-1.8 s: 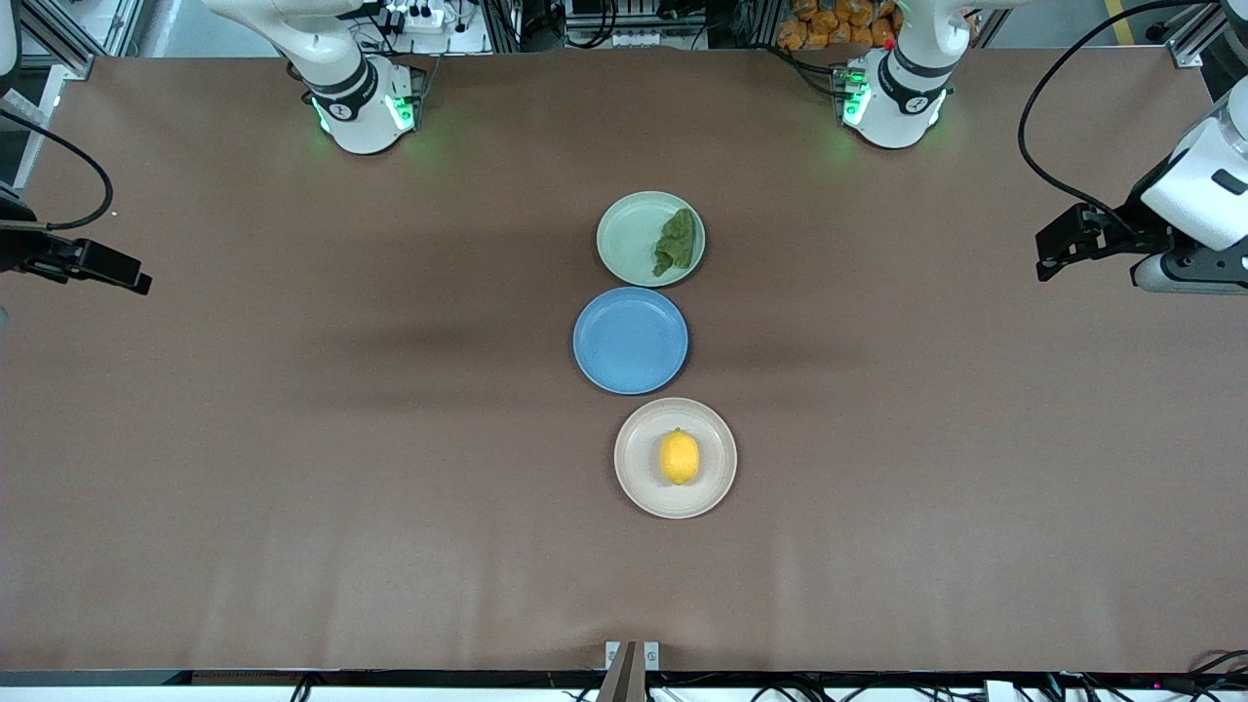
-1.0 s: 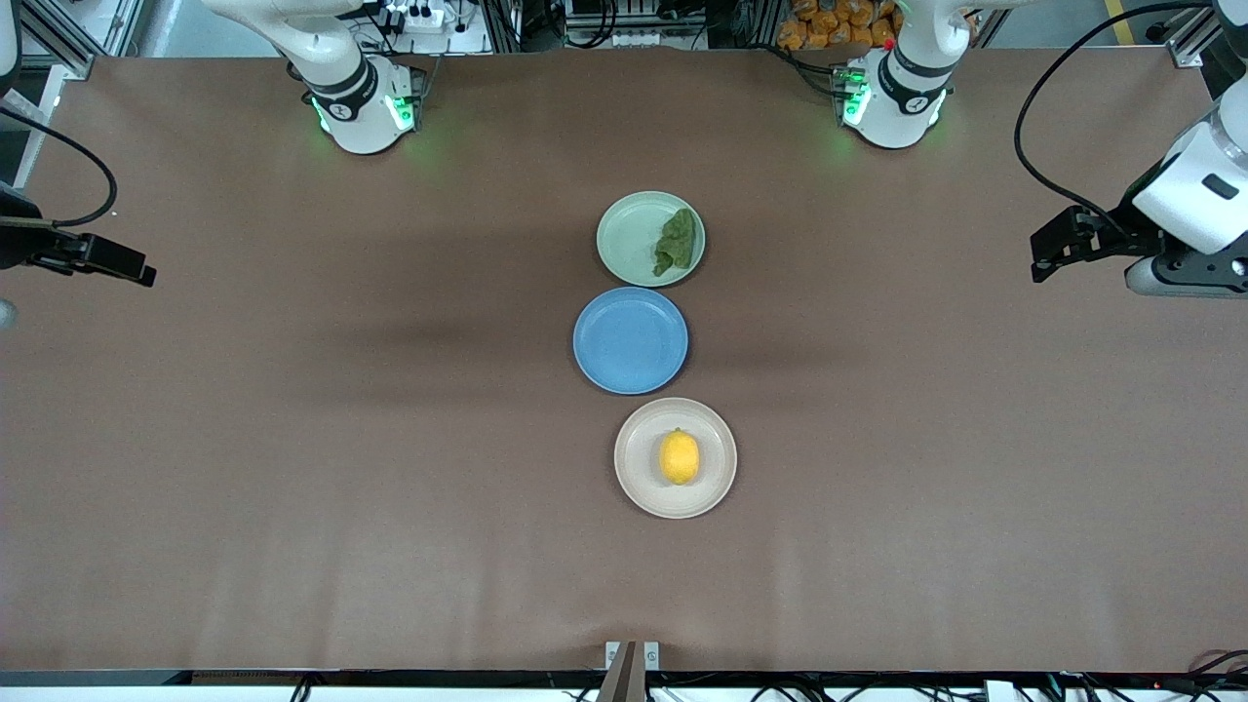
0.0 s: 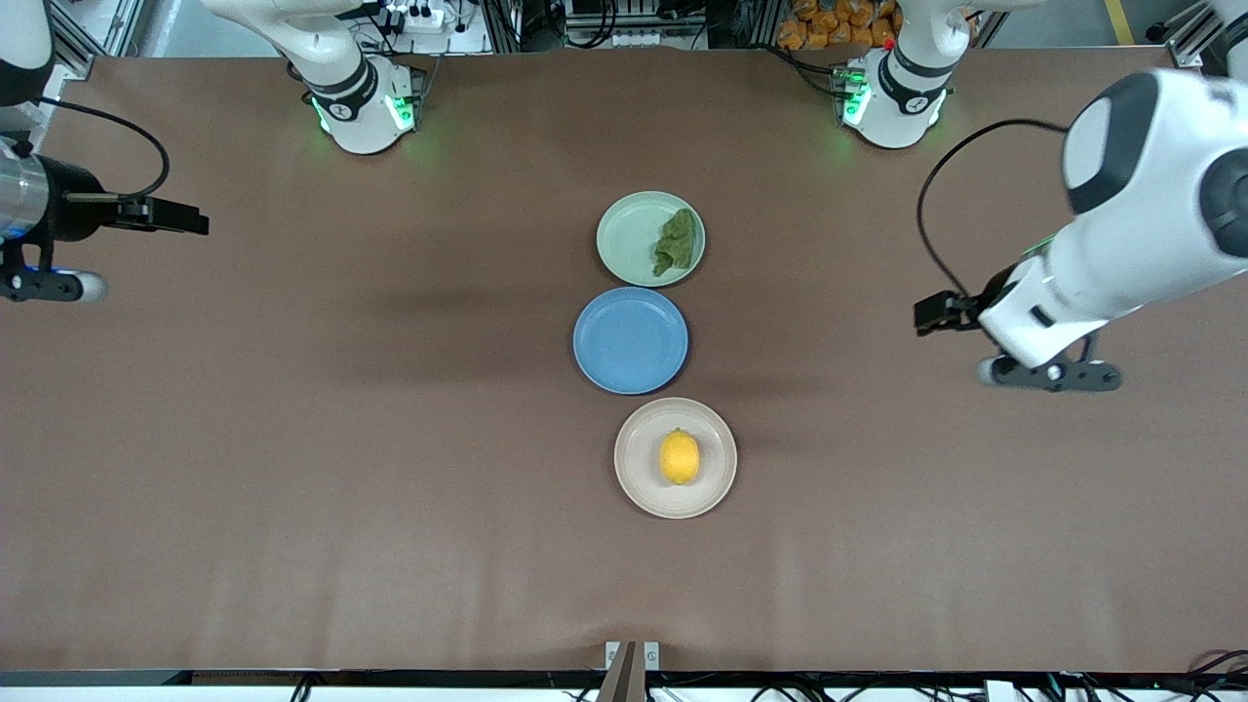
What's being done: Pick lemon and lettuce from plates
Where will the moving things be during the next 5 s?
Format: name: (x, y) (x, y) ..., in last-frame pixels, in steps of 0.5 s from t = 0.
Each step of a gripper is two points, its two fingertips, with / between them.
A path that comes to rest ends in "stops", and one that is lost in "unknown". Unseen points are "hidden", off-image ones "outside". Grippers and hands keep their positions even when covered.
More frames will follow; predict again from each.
yellow lemon: (679, 458) (679, 458) (679, 458) (679, 458) (679, 458) (679, 458) (681, 460) (688, 468) (713, 473) (777, 458) (860, 444)
robot's left gripper: (919, 332)/(988, 336) (829, 372)/(892, 368) (745, 423)/(798, 403) (706, 457)/(753, 433) (674, 460)/(720, 441) (652, 460)/(698, 445) (654, 461)/(698, 454) (662, 468)/(696, 462) (687, 481)/(722, 472) (749, 456)/(788, 451) (844, 434)/(884, 432)
robot's right gripper: (136, 220)/(206, 225) (204, 207)/(274, 215) (262, 203)/(330, 218) (344, 210)/(410, 229) (423, 218)/(486, 240) (515, 216)/(571, 237) (578, 212)/(629, 234) (606, 216)/(654, 238) (622, 230)/(668, 250) (632, 237)/(676, 255) (636, 235)/(679, 253)

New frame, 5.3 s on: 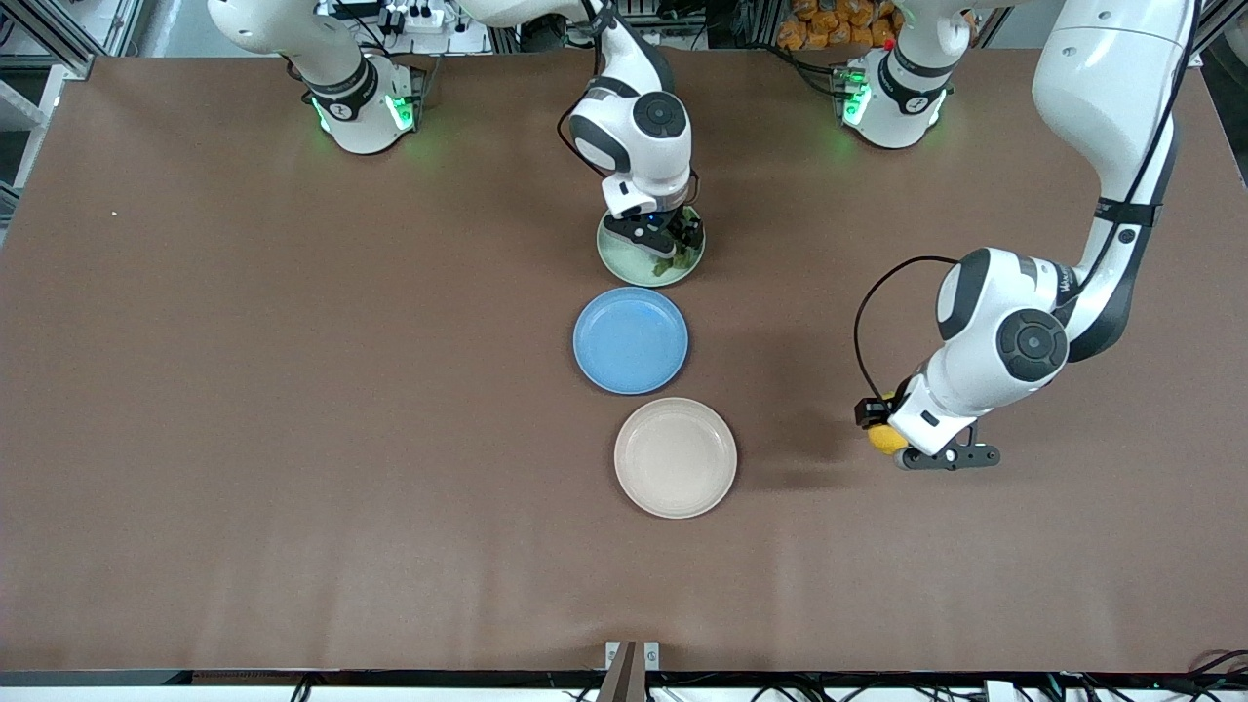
yellow lemon: (889, 433) (922, 419) (910, 407) hidden (897, 413) hidden (938, 404) stops
green lettuce leaf: (675, 242) (675, 242) (673, 240) (670, 240) (664, 239) (646, 232) (600, 221) (528, 208) (449, 204) (371, 216) (275, 235)
robot's left gripper: (865, 424)/(904, 422) (900, 421)/(936, 418) (890, 420)/(938, 414) (836, 423)/(885, 409) (861, 418)/(908, 398) (841, 398)/(885, 374) (838, 379)/(882, 353) (843, 370)/(888, 344) (854, 394)/(905, 373) (890, 407)/(950, 389) (916, 396)/(984, 383)
robot's right gripper: (640, 233)/(682, 250) (643, 232)/(684, 251) (660, 245)/(676, 252) (670, 248)/(671, 248) (659, 251)/(660, 251) (645, 248)/(646, 249) (600, 231)/(601, 232) (530, 211)/(532, 212) (445, 208)/(447, 209) (370, 220)/(372, 221) (258, 243)/(260, 244)

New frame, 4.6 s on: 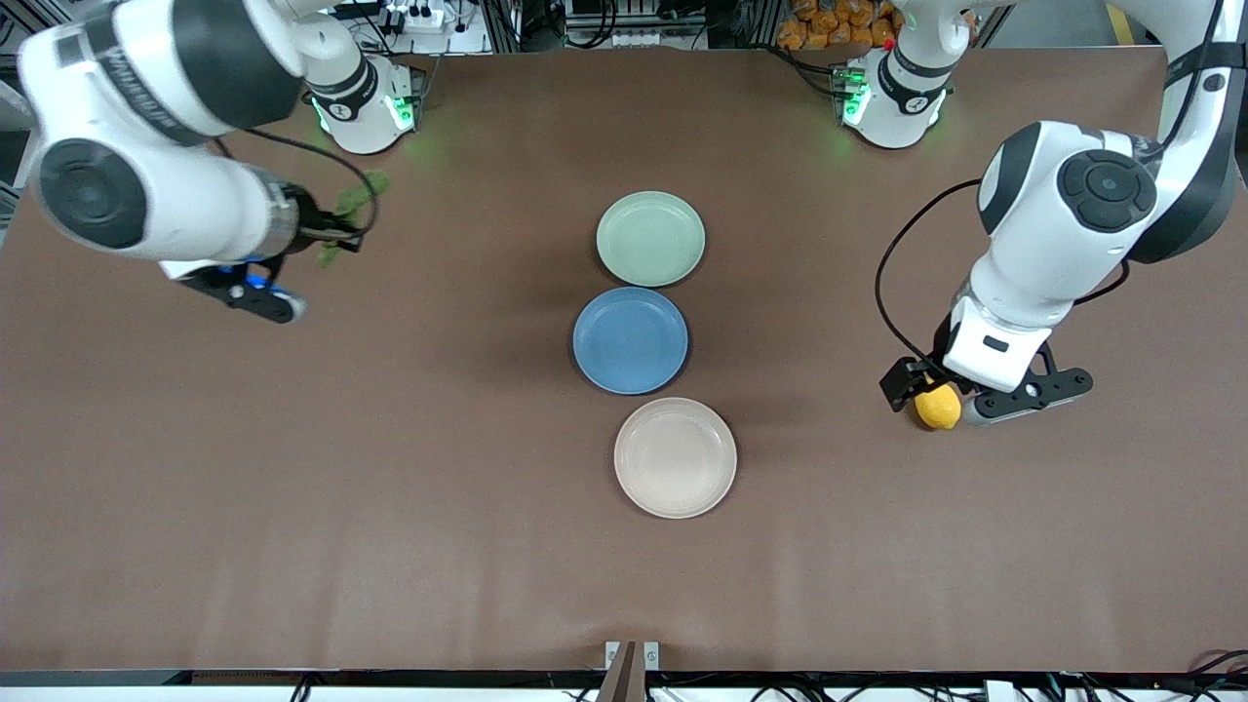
green lettuce leaf: (351, 218) (252, 241) (266, 275) (280, 310) (295, 340) (312, 344) (328, 348) stops
robot's left gripper: (896, 406)/(958, 389) (925, 389)/(994, 376) (936, 362)/(1011, 355) (951, 296)/(1031, 297) (963, 265)/(1044, 264) (1003, 267)/(1085, 262) (998, 246)/(1079, 241) (1002, 245)/(1084, 240) (999, 252)/(1080, 247) stops
robot's right gripper: (341, 224)/(343, 225) (244, 249)/(246, 249) (247, 294)/(249, 294) (261, 333)/(264, 334) (285, 346)/(287, 346) (301, 350)/(303, 350) (306, 349)/(320, 351) (256, 327)/(306, 334) (207, 303)/(264, 310) (147, 262)/(211, 270) (104, 241)/(172, 250)

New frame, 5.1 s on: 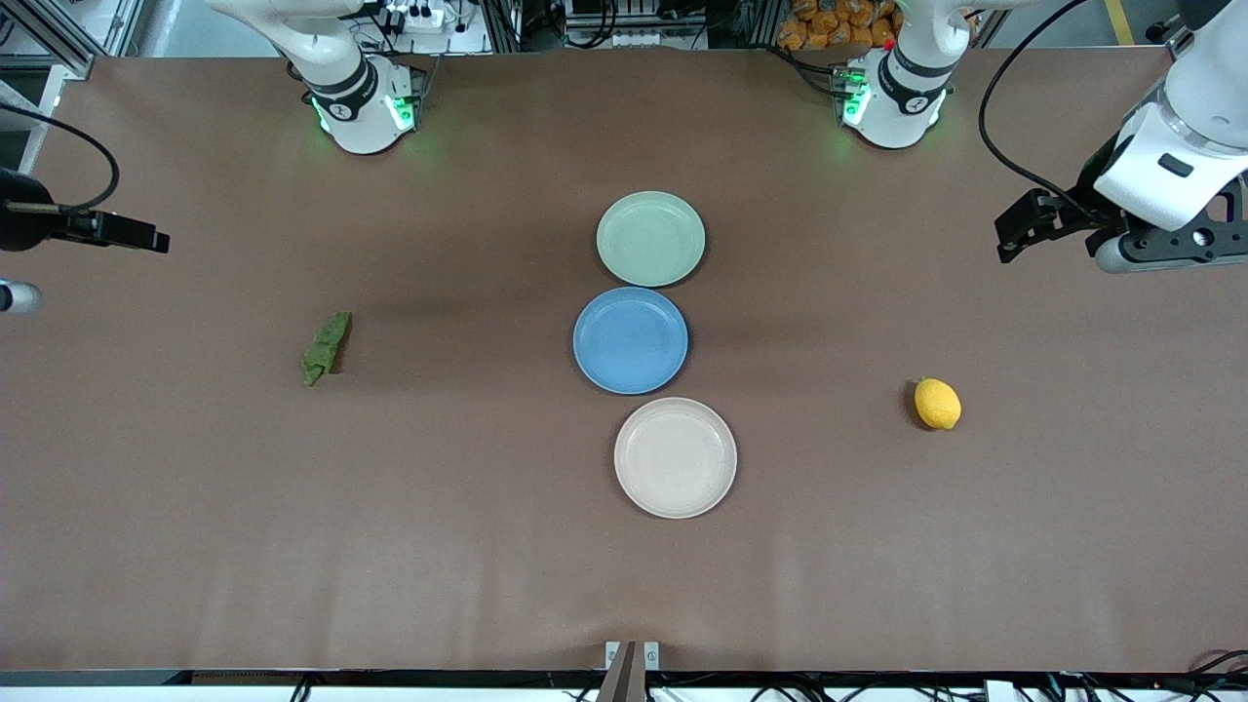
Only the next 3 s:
robot's right gripper: (96, 235)/(166, 244) (70, 219)/(142, 228) (84, 210)/(159, 215) (88, 230)/(162, 235) (77, 245)/(150, 251) stops

